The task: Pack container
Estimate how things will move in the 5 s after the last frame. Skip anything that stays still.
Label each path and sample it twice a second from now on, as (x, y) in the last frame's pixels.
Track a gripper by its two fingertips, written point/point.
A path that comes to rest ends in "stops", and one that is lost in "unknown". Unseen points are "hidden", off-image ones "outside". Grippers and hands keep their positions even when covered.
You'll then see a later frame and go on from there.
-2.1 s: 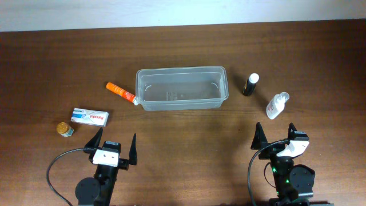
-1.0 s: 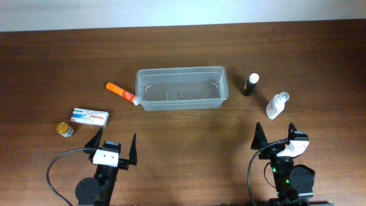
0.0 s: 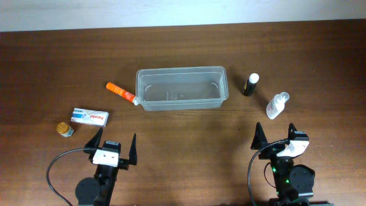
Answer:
robot's right gripper: (259, 123)/(287, 125) (259, 123)/(287, 125) (259, 123)/(287, 125) (261, 118)/(291, 118) (254, 83)/(284, 84) (241, 76)/(269, 76) (262, 90)/(291, 96) (270, 91)/(298, 96) (264, 97)/(288, 100) (265, 100)/(282, 102) (268, 101)/(277, 102)

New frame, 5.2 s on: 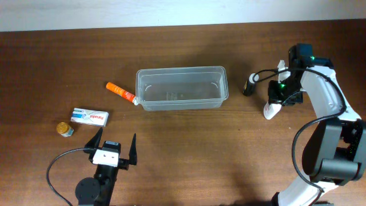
white spray bottle: (274, 106) (278, 105) (254, 76) (231, 65) (215, 69) (213, 75) (213, 78) (213, 81) (212, 84) (213, 85) (221, 84)
robot's right gripper: (270, 102)/(276, 103) (275, 99)/(281, 100) (267, 67)/(274, 67) (214, 57)/(221, 56) (209, 67)/(215, 67) (208, 72)/(214, 72) (208, 74)/(214, 74) (207, 76)/(213, 76) (207, 76)/(215, 76) (207, 75)/(216, 74) (217, 73)/(226, 73)

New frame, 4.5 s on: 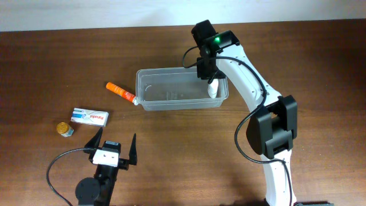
white spray bottle: (213, 85) (221, 84) (224, 83) stops
dark bottle with white cap: hidden (251, 84) (251, 84) (251, 84) (251, 84) (251, 84) (251, 84) (251, 85) (254, 86) (256, 57) (233, 65)
clear plastic container: (182, 88) (188, 87) (190, 86) stops
robot's right gripper: (207, 75)/(216, 74) (217, 73)/(226, 73) (214, 72)/(230, 71) (217, 60)/(240, 59) (247, 63)/(271, 68) (239, 74)/(260, 80) (245, 79)/(258, 83) (249, 81)/(254, 82) (253, 80)/(257, 81) (253, 53)/(258, 54) (216, 58)/(222, 57)

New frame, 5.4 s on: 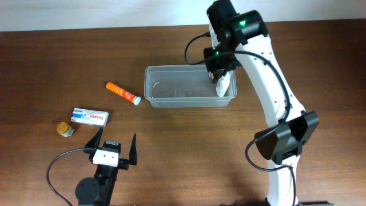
dark bottle with white cap: (215, 72) (211, 79) (212, 80) (213, 82) (214, 85) stops
robot's right gripper: (213, 70)/(218, 69) (208, 76)/(213, 76) (210, 78)/(215, 77) (210, 77)/(217, 77) (209, 76)/(217, 75) (211, 60)/(226, 59) (260, 54)/(287, 59) (280, 53)/(310, 62) stops

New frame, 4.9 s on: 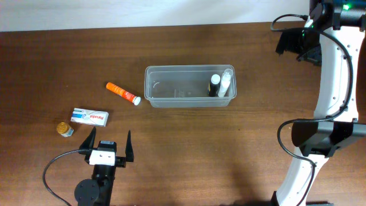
white Panadol box: (90, 117) (90, 117) hidden hidden (90, 117) (90, 117) (90, 117) (90, 119) (88, 110) (97, 85) (144, 62)
robot's left gripper: (96, 128)/(128, 131) (96, 115)/(128, 120) (110, 95)/(139, 100) (118, 90)/(145, 95) (87, 108)/(106, 88) (81, 124)/(95, 102) (85, 130)/(99, 108) (89, 126)/(97, 116) (89, 123)/(96, 116) (89, 82)/(99, 77) (152, 60)/(163, 64)

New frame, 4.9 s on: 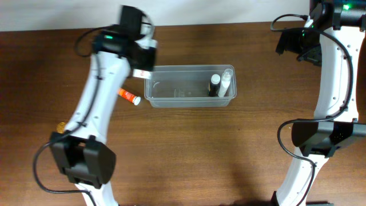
white Panadol box: (144, 62) hidden hidden hidden (185, 90) stops
robot's left gripper: (140, 60)/(151, 62) (176, 60)/(184, 68) (180, 70)/(184, 80) (185, 74)/(187, 86) (182, 70)/(185, 88) (144, 41)/(168, 59) (102, 59)/(128, 51) (106, 85)/(127, 69) (110, 95)/(129, 79) (112, 102)/(131, 90) (118, 100)/(124, 97)

